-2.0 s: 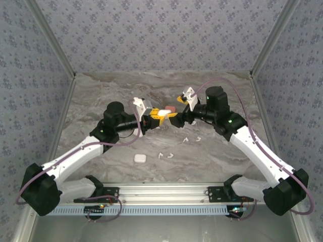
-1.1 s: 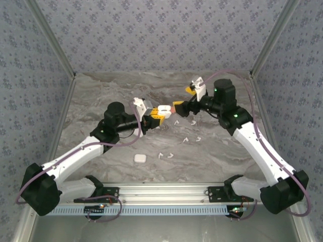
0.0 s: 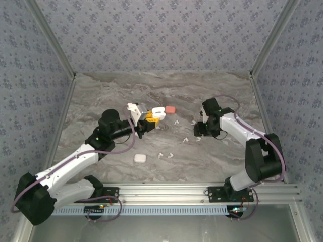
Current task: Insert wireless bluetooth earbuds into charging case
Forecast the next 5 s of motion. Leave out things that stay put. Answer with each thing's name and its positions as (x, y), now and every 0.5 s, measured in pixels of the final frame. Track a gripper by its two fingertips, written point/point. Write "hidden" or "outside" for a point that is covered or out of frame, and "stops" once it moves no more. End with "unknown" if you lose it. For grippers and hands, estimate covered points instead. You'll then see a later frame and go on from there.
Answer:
white charging case: (158, 113) (158, 113) (158, 113) (160, 114) (164, 114) (169, 115) (169, 115) (169, 115) (169, 115) (163, 113) (160, 112)
white earbud: (198, 139) (198, 139) (198, 139) (195, 134) (187, 122) (179, 110) (173, 114) (172, 115) (171, 116) (165, 114) (163, 113)
robot's left gripper: (157, 115)/(159, 118) (157, 115)/(159, 118) (157, 115)/(159, 118) (158, 115)/(160, 118) (162, 115)/(164, 118) (168, 116)/(169, 118) (169, 117)/(170, 120) (169, 117)/(170, 119) (169, 117)/(170, 119) (162, 115)/(164, 117) (158, 113)/(160, 116)
robot's right gripper: (196, 132)/(206, 132) (197, 136)/(204, 136) (196, 137)/(201, 137) (197, 132)/(200, 131) (191, 112)/(194, 110) (178, 111)/(181, 107) (174, 112)/(177, 108) (173, 114)/(176, 109) (171, 118)/(175, 111) (182, 106)/(194, 98) (184, 132)/(193, 130)

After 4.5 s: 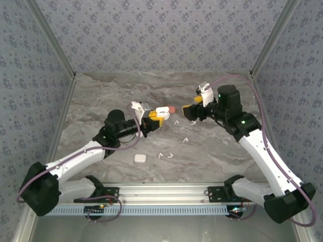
white charging case: (163, 113) (160, 112) (158, 112) (158, 112) (158, 112) (161, 115) (166, 117) stops
white earbud: (186, 140) hidden hidden hidden hidden (187, 119) (179, 115) (170, 116) (167, 118) stops
robot's left gripper: (162, 115)/(164, 117) (158, 113)/(160, 116) (158, 113)/(160, 116) (158, 114)/(160, 116) (158, 114)/(160, 117) (159, 115)/(161, 118) (166, 118)/(167, 120) (169, 120)/(170, 123) stops
robot's right gripper: (183, 106)/(194, 98) (184, 132)/(193, 130) (183, 138)/(189, 137) (184, 138)/(189, 137) (183, 137)/(186, 136) (186, 123)/(188, 121) (181, 111)/(184, 108) (171, 115)/(173, 111) (168, 117)/(170, 114) (166, 120)/(169, 115) (172, 114)/(180, 101)

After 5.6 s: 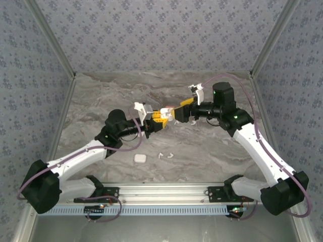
robot's left gripper: (167, 115)/(168, 118) (166, 115)/(168, 118) (167, 115)/(168, 119) (164, 116)/(166, 118) (164, 117)/(166, 118) (164, 119)/(167, 118) (161, 119)/(167, 119) (139, 106)/(149, 106) (108, 116)/(120, 111) (102, 119)/(114, 113) (103, 120)/(115, 113)
robot's right gripper: (171, 110)/(180, 103) (164, 117)/(169, 110) (166, 120)/(170, 110) (176, 109)/(189, 100) (188, 102)/(202, 100) (188, 102)/(201, 101) (188, 105)/(201, 104) (167, 122)/(182, 117) (138, 133)/(151, 122) (135, 137)/(144, 127) (138, 136)/(142, 130)

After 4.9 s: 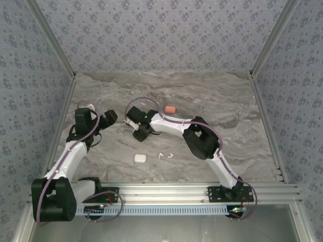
white charging case: (138, 133) (145, 120) (158, 113) (161, 113) (162, 112) (164, 110) (165, 110) (166, 110) (165, 110) (161, 112) (159, 113)
robot's left gripper: (102, 120)/(114, 113) (115, 116)/(124, 111) (145, 108)/(151, 110) (160, 111)/(163, 112) (162, 110)/(163, 111) (163, 110)/(164, 112) (164, 110)/(166, 113) (164, 109)/(165, 112) (165, 111)/(166, 114) (159, 114)/(160, 117) (158, 115)/(160, 117)
robot's right gripper: (138, 136)/(142, 130) (147, 125)/(151, 119) (160, 117)/(164, 110) (162, 115)/(166, 109) (162, 118)/(172, 105) (172, 115)/(185, 102) (169, 112)/(182, 100) (171, 105)/(183, 95) (175, 102)/(188, 93) (181, 112)/(191, 109) (176, 119)/(184, 118)

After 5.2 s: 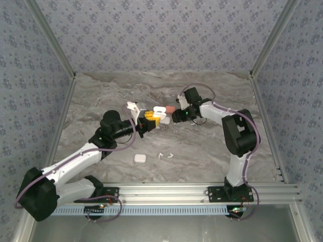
white earbud: (177, 123) hidden hidden (178, 115) (175, 108) (165, 111) (163, 113) stops
robot's right gripper: (173, 117)/(180, 116) (173, 120)/(178, 119) (174, 120)/(177, 120) (179, 112)/(180, 112) (176, 105)/(178, 104) (166, 110)/(168, 108) (163, 110)/(165, 108) (160, 113)/(164, 109) (175, 99)/(183, 93) (190, 112)/(200, 112) (193, 119)/(199, 120)

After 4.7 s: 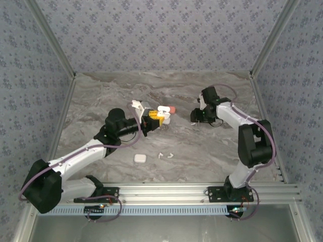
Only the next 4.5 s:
white charging case: (164, 112) (163, 112) (163, 112) (163, 113) (163, 114) (167, 116) stops
white earbud: (161, 113) (161, 113) (160, 113) (160, 113) (161, 115) (165, 116) stops
white earbud: (194, 123) (194, 123) (194, 123) (193, 123) hidden (179, 113) (176, 114) (173, 115) (172, 117) (172, 118)
robot's left gripper: (162, 114)/(164, 117) (162, 114)/(164, 116) (161, 114)/(163, 116) (161, 114)/(163, 117) (162, 117)/(164, 119) (167, 118)/(168, 120) (168, 118)/(169, 121) stops
robot's right gripper: (192, 118)/(201, 118) (193, 118)/(198, 118) (192, 120)/(195, 120) (191, 117)/(193, 118) (192, 103)/(194, 101) (179, 111)/(181, 108) (177, 111)/(179, 108) (175, 112)/(177, 109) (173, 114)/(175, 111) (172, 119)/(175, 112)

